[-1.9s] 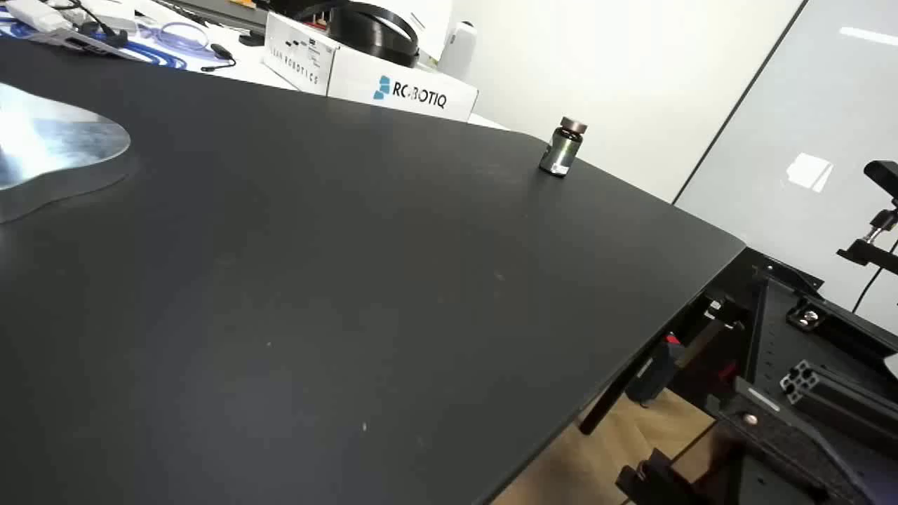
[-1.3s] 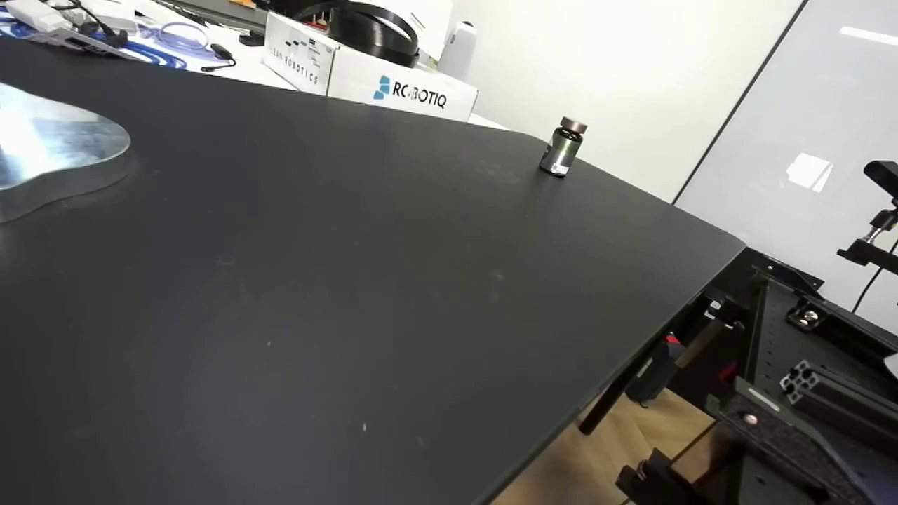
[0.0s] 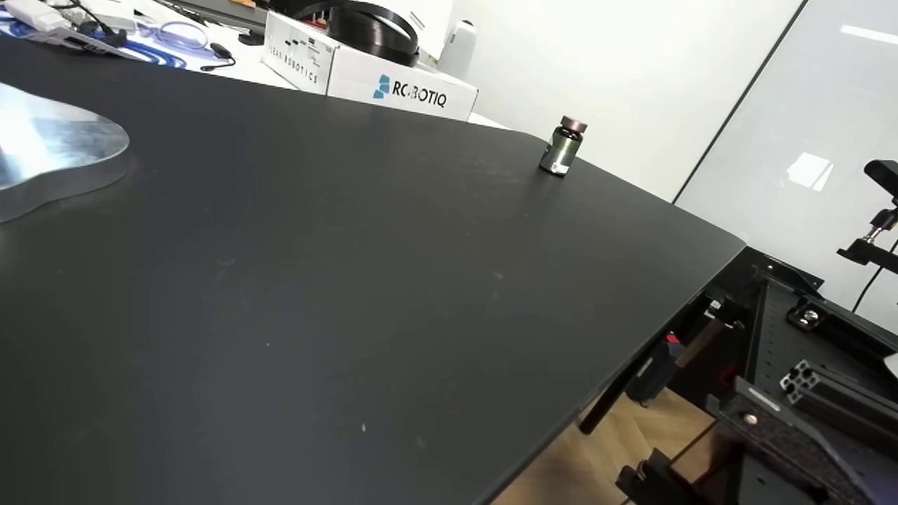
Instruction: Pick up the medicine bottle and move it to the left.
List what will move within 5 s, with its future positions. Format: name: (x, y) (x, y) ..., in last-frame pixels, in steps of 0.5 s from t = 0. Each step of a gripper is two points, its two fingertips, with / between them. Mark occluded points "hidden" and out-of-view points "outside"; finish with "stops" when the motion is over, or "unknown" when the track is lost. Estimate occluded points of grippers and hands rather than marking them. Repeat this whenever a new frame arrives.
gripper: outside (619, 29)/(595, 15) (592, 74)/(568, 63) (581, 101)/(557, 92) (590, 117)/(566, 109) (593, 121)/(569, 114) (594, 122)/(570, 115) (594, 123)/(570, 116) (587, 127)/(564, 120) (579, 140)/(562, 135) (573, 130)/(556, 124)

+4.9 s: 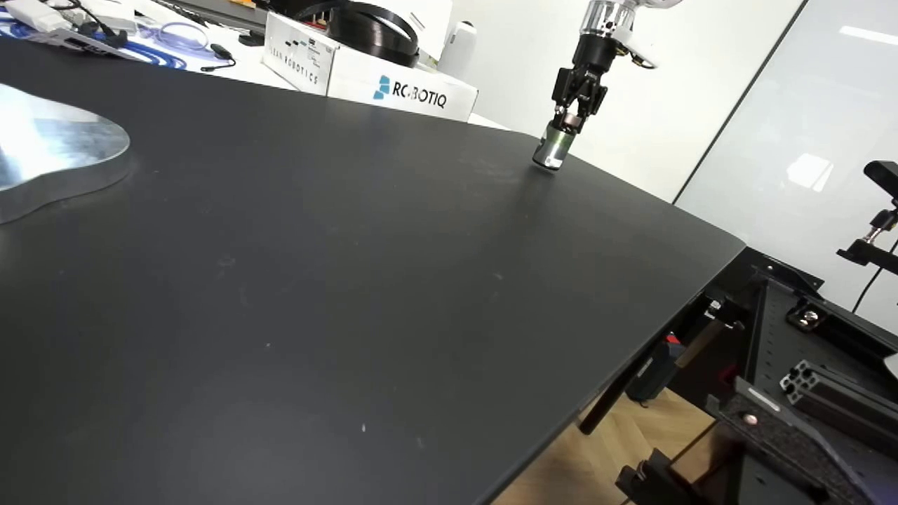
green medicine bottle: (556, 142) (562, 106) (558, 96) (554, 91) (544, 90) (511, 86) (480, 85) (464, 101) (457, 110) stops
gripper: (574, 133)/(557, 128) (579, 98)/(563, 91) (586, 79)/(572, 72) (570, 79)/(558, 73) (571, 80)/(559, 74) (540, 75)/(527, 70) (495, 72)/(481, 68) (479, 89)/(466, 86) (474, 99)/(461, 97) (476, 98)/(459, 96) (488, 54)/(469, 47)

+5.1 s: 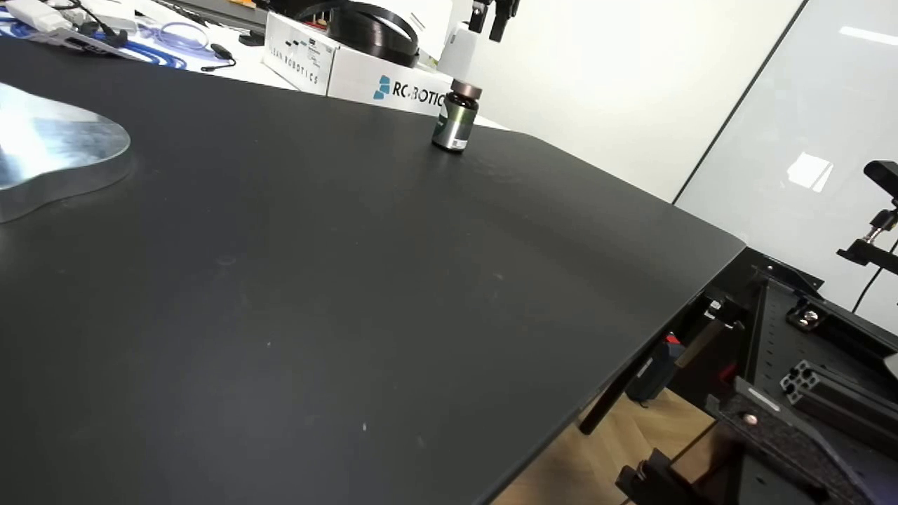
green medicine bottle: (456, 116) (456, 116) (456, 116) (456, 116) (455, 115) (447, 96) (445, 32) (409, 18) (350, 39) (342, 53) (306, 49)
gripper: (493, 41)/(475, 33) (505, 31)/(488, 21) (498, 69)/(481, 64) (487, 89)/(470, 86) (466, 96)/(454, 96) (457, 80)/(446, 79) (461, 2)/outside outside outside (353, 5)/(341, 1) (328, 2)/(316, 0)

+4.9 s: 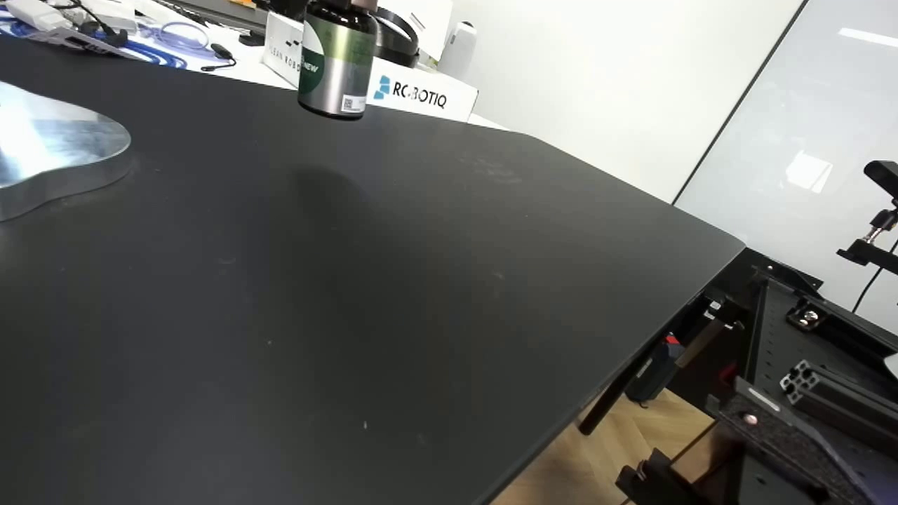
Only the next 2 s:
green medicine bottle: (338, 52) (217, 42) (95, 32) (36, 26) (18, 24)
gripper: (346, 6)/(335, 3) outside outside outside outside

